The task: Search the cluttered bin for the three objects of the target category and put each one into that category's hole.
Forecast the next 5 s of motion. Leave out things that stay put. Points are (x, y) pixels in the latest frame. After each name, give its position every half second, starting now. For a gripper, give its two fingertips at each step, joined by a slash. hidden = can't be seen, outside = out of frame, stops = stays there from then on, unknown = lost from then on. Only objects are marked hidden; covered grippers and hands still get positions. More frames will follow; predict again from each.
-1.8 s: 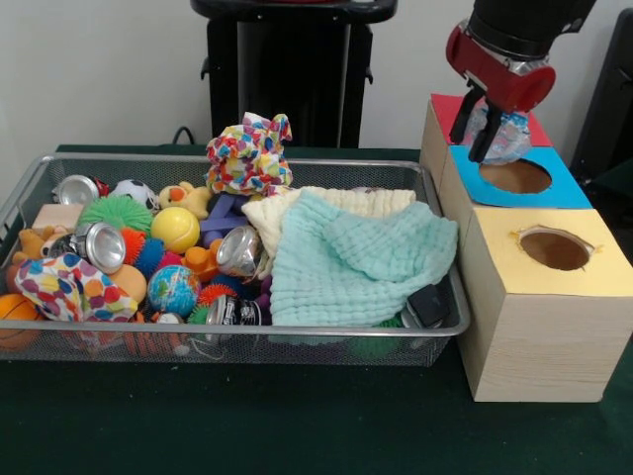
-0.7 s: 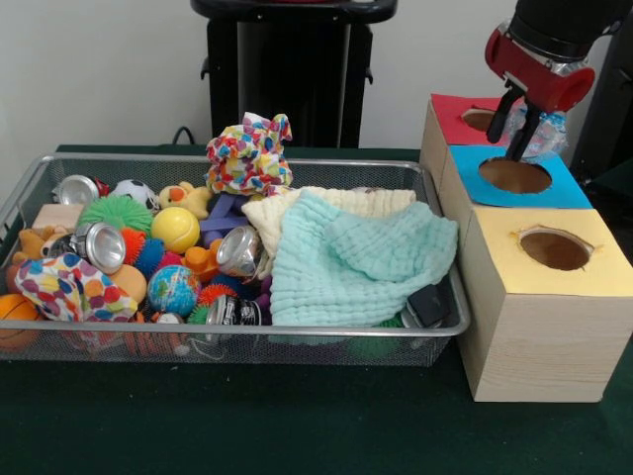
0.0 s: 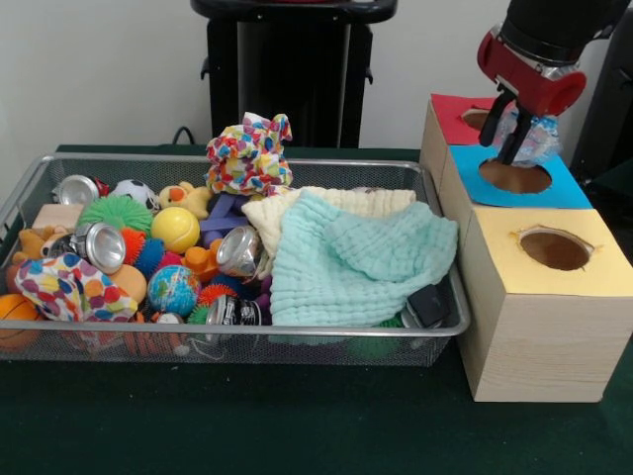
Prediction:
crushed plastic bottle: (528, 138) (513, 143) (513, 143) (513, 144) (518, 147) (523, 148) (525, 148) (520, 151) hidden hidden hidden
gripper: (493, 153)/(483, 144) (478, 158)/(469, 149) (478, 159)/(468, 150) (478, 160)/(468, 151) (483, 163)/(473, 154) (489, 165)/(479, 156) (492, 165)/(482, 156) (491, 166)/(481, 156) (497, 172)/(474, 150) (494, 171)/(470, 149) (487, 166)/(464, 144)

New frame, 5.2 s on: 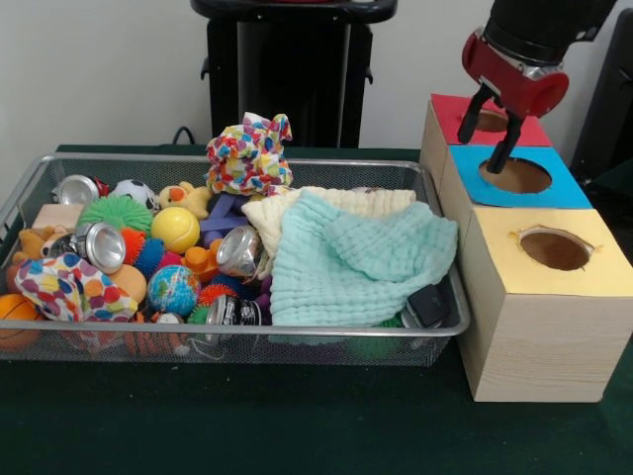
gripper: (485, 164)/(462, 142) (423, 147)/(405, 125) (311, 137)/(301, 116) (306, 146)/(295, 125) (335, 172)/(323, 151) (322, 205)/(310, 183) (296, 225)/(285, 202) (302, 241)/(291, 219) (303, 246)/(292, 224) (301, 242)/(301, 242) (298, 242)/(298, 242)

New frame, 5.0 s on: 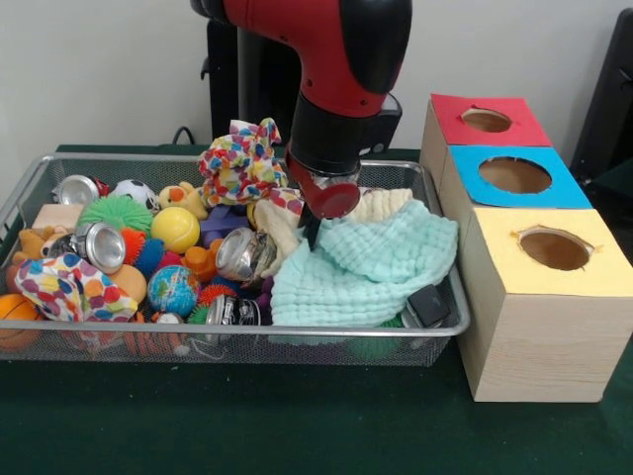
mint green cloth: (359, 267) (352, 251) (346, 206) (293, 151) (185, 95) (95, 79) (51, 99) (62, 142) (87, 216) stops
cream cloth: (330, 231) (335, 210) (328, 162) (281, 103) (182, 49) (96, 39) (56, 64) (64, 114) (89, 199) stops
gripper: (298, 241)/(298, 241) (311, 185)/(311, 185) (317, 123)/(317, 123) (266, 51)/(266, 51) outside outside (19, 10)/(19, 10) (27, 38)/(27, 38) (40, 55)/(32, 36) (41, 56)/(32, 38) (56, 62)/(45, 43)

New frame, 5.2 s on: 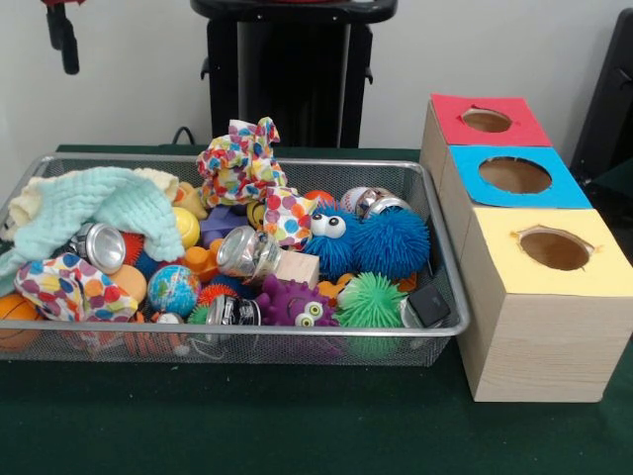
gripper: (66, 67)/(53, 49) (88, 86)/(73, 68) (131, 93)/(111, 75) (175, 99)/(151, 81) (218, 123)/(191, 106) (263, 147)/(235, 130) (306, 153)/(277, 135) (331, 174)/(302, 157) (334, 198)/(306, 181) (364, 199)/(338, 181) (375, 213)/(351, 196)

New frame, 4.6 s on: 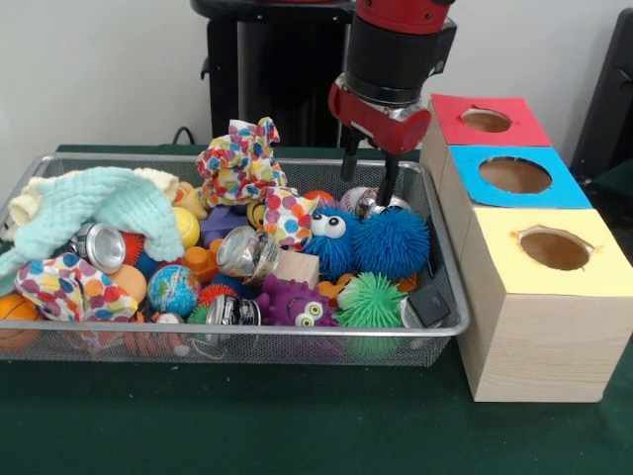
large crumpled polka-dot wrapper: (241, 166) (241, 166) (241, 166) (225, 165) (217, 166) stops
small polka-dot wrapper: (289, 218) (289, 218) (286, 218) (257, 212) (248, 212) (243, 211) (244, 208) (248, 206) stops
blue googly-eyed puffer ball: (330, 241) (330, 241) (328, 243) (291, 248) (283, 248) (277, 248) (280, 246) (286, 246) stops
crushed gold and silver can: (248, 254) (248, 254) (248, 254) (221, 251) (215, 251) (212, 251) (214, 251) (219, 251) stops
wooden cube: (296, 272) (296, 272) (296, 272) (268, 277) (263, 278) (259, 278) (261, 278) (266, 277) stops
gripper: (374, 198)/(348, 181) (371, 219)/(347, 202) (336, 237)/(315, 220) (279, 270)/(263, 252) (270, 273)/(252, 256) (268, 269)/(248, 253) (270, 260)/(250, 243) (271, 244)/(251, 226) (286, 220)/(264, 202) (322, 202)/(297, 185) (346, 211)/(320, 194)

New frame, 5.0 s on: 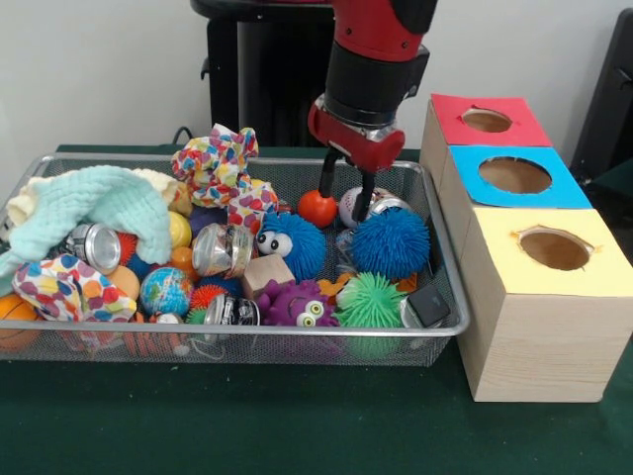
blue spiky puffer ball: (392, 243) (399, 245) (405, 245) (401, 246) (396, 246) (396, 245) (392, 243) stops
gripper: (347, 212)/(322, 195) (382, 234)/(357, 217) (391, 231)/(367, 214) (382, 232)/(359, 214) (374, 238)/(352, 219) (373, 235)/(350, 216) (350, 219)/(350, 219) (336, 215)/(336, 215) (331, 160)/(331, 160) (339, 68)/(339, 68) (330, 21)/(330, 21)

